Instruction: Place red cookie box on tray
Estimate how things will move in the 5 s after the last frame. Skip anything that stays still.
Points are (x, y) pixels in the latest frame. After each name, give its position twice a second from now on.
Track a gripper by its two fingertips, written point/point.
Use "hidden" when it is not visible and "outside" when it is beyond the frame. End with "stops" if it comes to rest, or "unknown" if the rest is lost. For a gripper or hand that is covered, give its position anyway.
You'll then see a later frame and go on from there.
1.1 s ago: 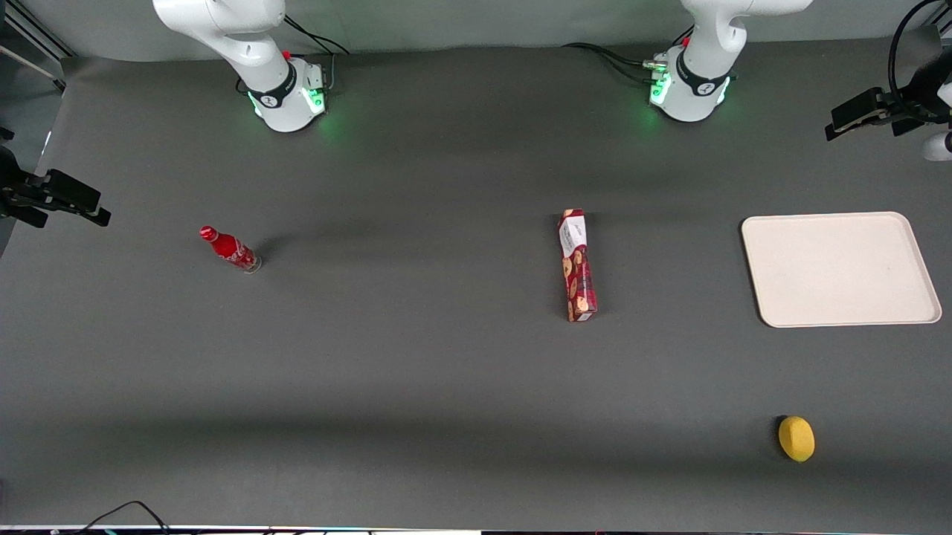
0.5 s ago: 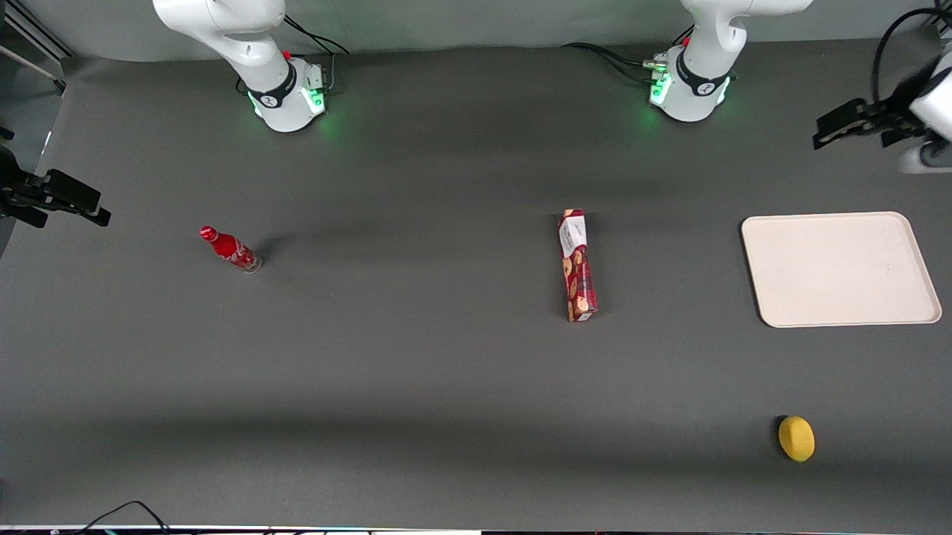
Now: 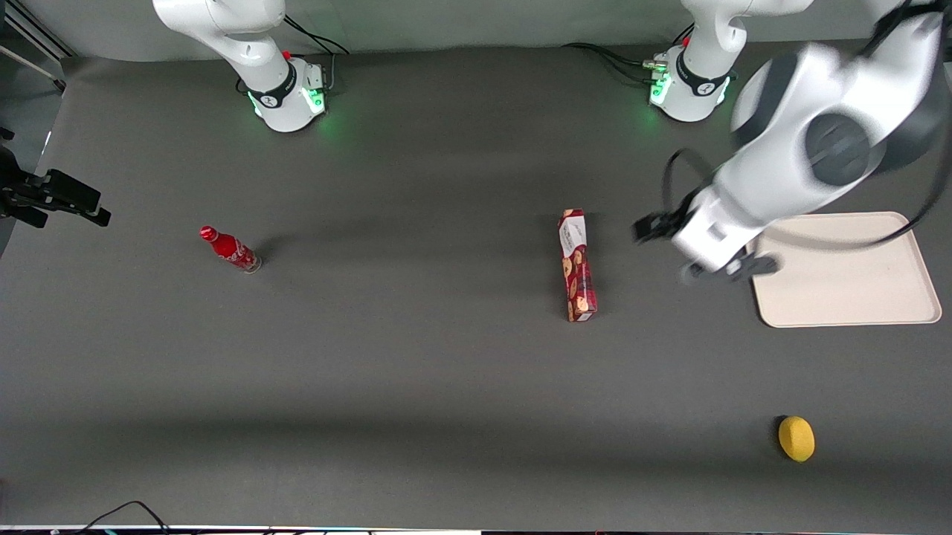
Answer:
red cookie box: (577, 265) (577, 265) (577, 265) (577, 264) (641, 247) (827, 216) (916, 258) (935, 272) (920, 265) stops
gripper: (646, 234)/(698, 229) (573, 305)/(614, 297) (564, 300)/(595, 296) (574, 296)/(588, 294) (640, 288)/(655, 284) (831, 262)/(850, 256) (951, 295)/outside (924, 300)/(941, 301) (911, 288)/(927, 289) (917, 285)/outside outside

